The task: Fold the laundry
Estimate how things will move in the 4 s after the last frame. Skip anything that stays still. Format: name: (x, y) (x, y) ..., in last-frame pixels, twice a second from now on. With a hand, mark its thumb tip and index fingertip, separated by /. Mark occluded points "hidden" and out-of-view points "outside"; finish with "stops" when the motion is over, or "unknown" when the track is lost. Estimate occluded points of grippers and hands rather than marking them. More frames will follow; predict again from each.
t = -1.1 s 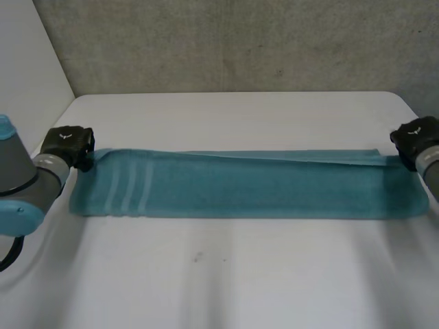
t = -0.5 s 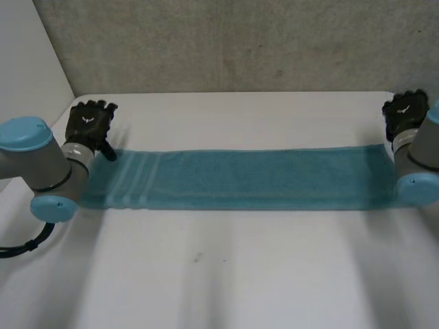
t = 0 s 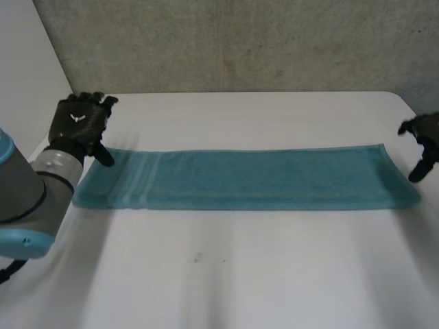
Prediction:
teal towel: (247, 179) (275, 184) (303, 189) (286, 189) (244, 191) (242, 191) (232, 192) (223, 193) (217, 193)
left robot hand: (110, 164)/(116, 100) (115, 173)/(122, 110) (120, 182)/(127, 119) (120, 183)/(128, 120) (125, 183)/(134, 119) (160, 183)/(172, 118) (169, 178)/(179, 113) (178, 173)/(187, 108) (184, 169)/(191, 105)
right robot hand: (412, 180)/(400, 132) outside outside (345, 151)/(333, 137) (193, 215)/(166, 180) (277, 189)/(260, 134) (265, 178)/(249, 119) (252, 168)/(238, 105) (245, 161)/(232, 97)

